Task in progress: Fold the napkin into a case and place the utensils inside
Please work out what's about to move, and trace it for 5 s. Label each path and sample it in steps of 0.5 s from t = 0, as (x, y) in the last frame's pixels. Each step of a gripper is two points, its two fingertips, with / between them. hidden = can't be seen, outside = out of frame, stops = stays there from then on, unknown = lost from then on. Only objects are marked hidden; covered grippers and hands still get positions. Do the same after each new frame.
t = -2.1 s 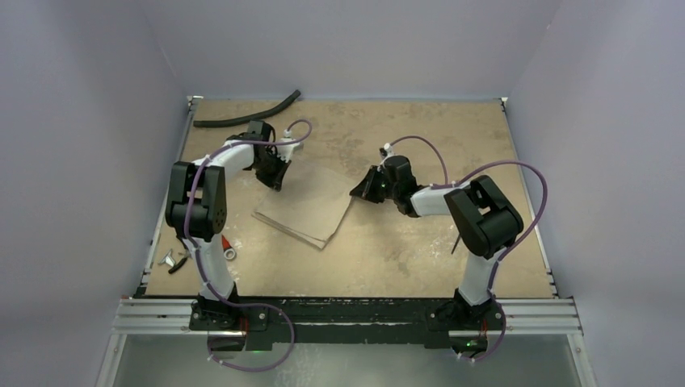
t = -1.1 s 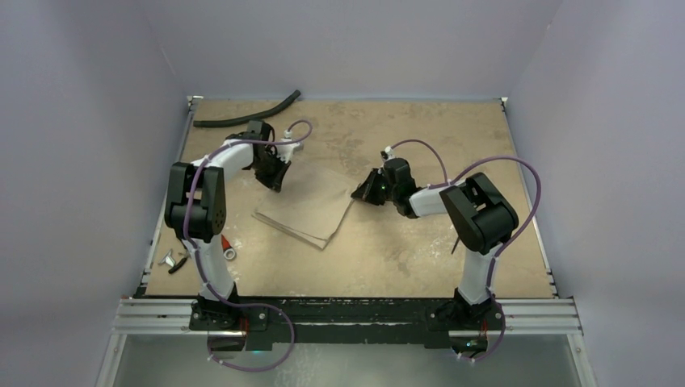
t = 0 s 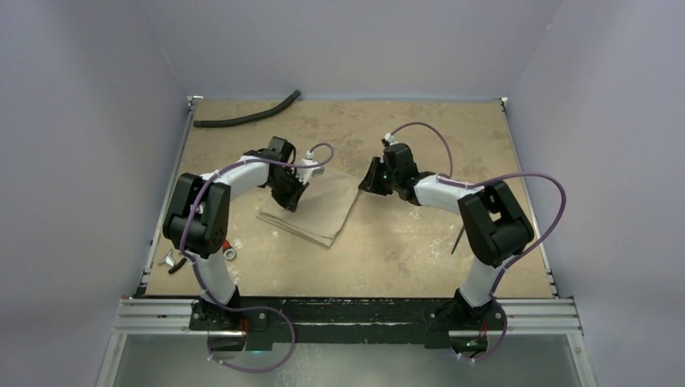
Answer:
robot's left gripper: (295, 209)/(295, 210) (295, 209)/(295, 209) (293, 209)/(294, 209) (275, 204)/(276, 204) (265, 217)/(265, 218) (266, 207)/(267, 209) (261, 199)/(263, 201) (261, 208)/(262, 210) (262, 209)/(263, 209) (254, 206)/(262, 212) (244, 151)/(264, 165)
robot's right gripper: (361, 186)/(364, 187) (352, 183)/(352, 183) (357, 184)/(357, 184) (357, 184)/(357, 184) (358, 183)/(358, 183) (322, 195)/(322, 195) (279, 206)/(279, 206) (271, 219)/(271, 219) (267, 219)/(267, 219) (275, 224)/(275, 224) (274, 210)/(283, 206)

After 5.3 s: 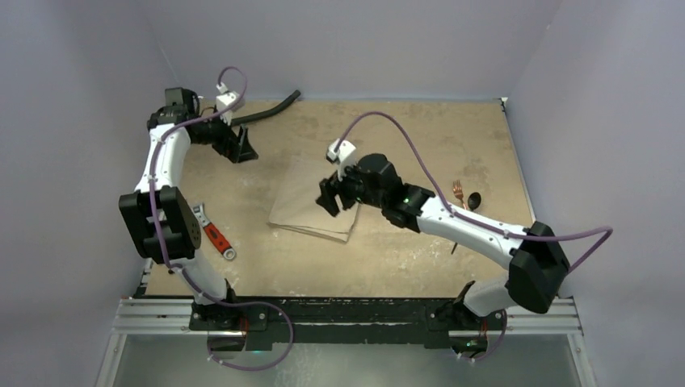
beige cloth napkin: (319, 199) (319, 199) (319, 199) (319, 199) (320, 199) (323, 198) (325, 198) (322, 196) (313, 192) (312, 191) (306, 189)
robot's left gripper: (243, 141)/(259, 156) (270, 195)/(272, 224) (274, 211)/(271, 239) (278, 216)/(273, 236) (278, 213)/(274, 226) (277, 215)/(276, 218) (277, 216)/(277, 217) (274, 214)/(274, 215) (265, 213)/(265, 214) stops
robot's right gripper: (317, 200)/(332, 184) (340, 228)/(349, 204) (341, 241)/(347, 216) (342, 241)/(347, 217) (342, 244)/(345, 220) (340, 246)/(342, 221) (337, 239)/(339, 220) (334, 237)/(336, 222) (325, 231)/(327, 218) (322, 227)/(322, 227) (323, 223)/(323, 223)

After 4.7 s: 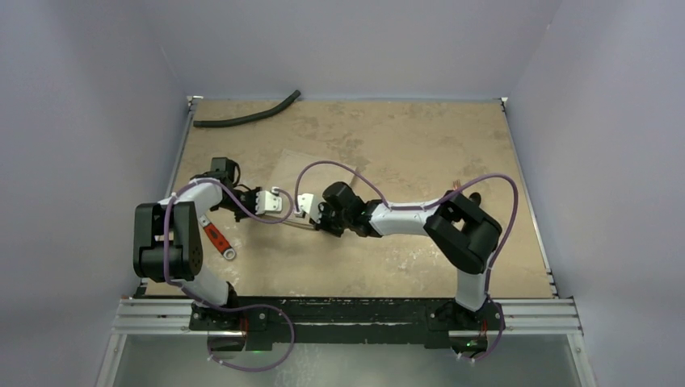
beige cloth napkin: (311, 190) (303, 193) (295, 222) (295, 250) (316, 223) stops
robot's left gripper: (261, 213)/(261, 215) (259, 203)/(259, 204) (253, 223)/(253, 224) (265, 196)/(265, 197) (292, 170)/(296, 176) (285, 148)/(297, 162) (291, 161)/(298, 169) (290, 167)/(294, 172) (292, 171)/(293, 172) stops
robot's right gripper: (322, 228)/(322, 228) (324, 207)/(324, 207) (323, 238)/(323, 238) (338, 196)/(338, 196) (350, 186)/(352, 185) (356, 178)/(366, 173) (356, 181)/(366, 177) (350, 187)/(354, 186) (359, 182)/(359, 182) (365, 181)/(365, 181) (350, 181)/(362, 178)

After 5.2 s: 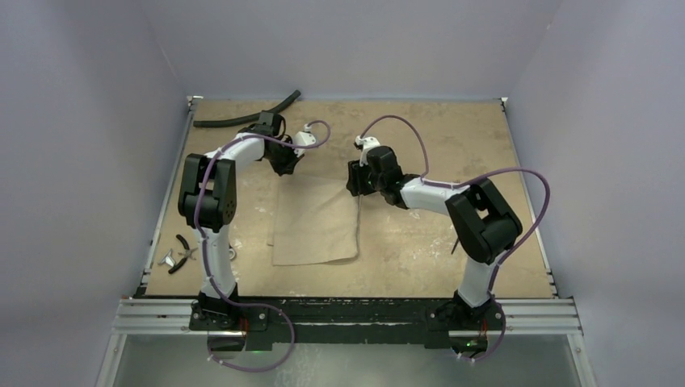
robot's left gripper: (292, 173)/(293, 173) (292, 173)/(292, 174) (291, 174)/(291, 174) (291, 174)/(291, 175) (269, 162)/(274, 168) (280, 185)/(283, 192) (281, 185)/(283, 194) (283, 181)/(285, 191) (287, 183)/(288, 185) (286, 181)/(286, 182) (282, 180)/(285, 185)
robot's right gripper: (348, 185)/(359, 182) (351, 182)/(352, 182) (356, 184)/(356, 184) (358, 184)/(358, 184) (353, 183)/(361, 181) (343, 155)/(355, 152) (307, 167)/(313, 165) (305, 171)/(309, 170) stops

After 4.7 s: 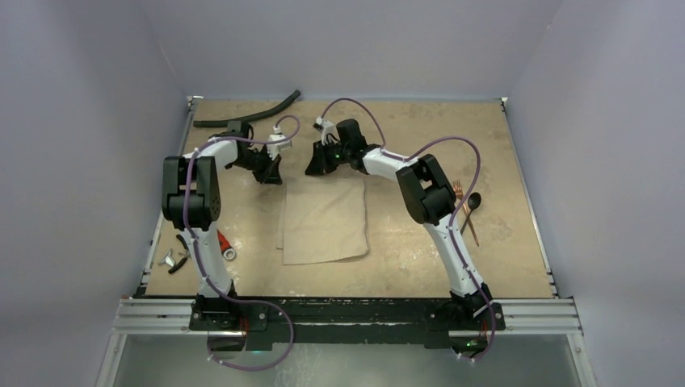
robot's left gripper: (283, 182)/(283, 182) (281, 178)/(283, 185) (290, 181)/(290, 189) (293, 184)/(292, 192) (293, 186)/(293, 187) (286, 175)/(287, 176) (290, 168)/(292, 173) (282, 154)/(291, 167) (301, 166)/(305, 174) (297, 171)/(302, 179) (279, 162)/(286, 170)
robot's right gripper: (307, 173)/(309, 172) (306, 173)/(309, 171) (306, 173)/(309, 171) (306, 173)/(309, 171) (307, 173)/(310, 172) (309, 174)/(311, 173) (309, 175)/(312, 173) (336, 157)/(342, 154) (352, 180)/(352, 180) (361, 178)/(361, 178) (362, 178)/(362, 178)

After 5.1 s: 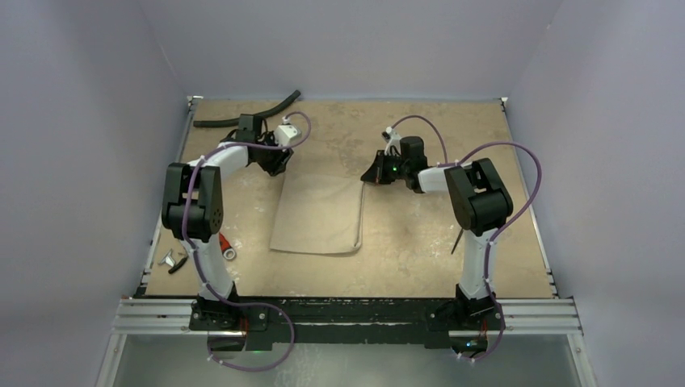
beige cloth napkin: (318, 215) (318, 215) (318, 215) (318, 215) (318, 215) (318, 215) (318, 215) (318, 214) (314, 211) (303, 209) (308, 211)
robot's left gripper: (277, 161)/(285, 170) (246, 101)/(268, 120) (246, 146)/(264, 173) (274, 215)/(272, 246) (278, 226)/(274, 253) (280, 227)/(276, 253) (301, 174)/(304, 197) (330, 175)/(335, 197) (326, 170)/(329, 193) (314, 170)/(315, 194) (327, 175)/(328, 198)
robot's right gripper: (362, 178)/(362, 178) (334, 159)/(349, 146) (346, 160)/(374, 138) (354, 234)/(362, 203) (357, 257)/(356, 226) (351, 254)/(348, 225) (351, 252)/(348, 229) (344, 251)/(342, 234) (335, 254)/(333, 231) (345, 248)/(342, 223) (344, 239)/(340, 217)

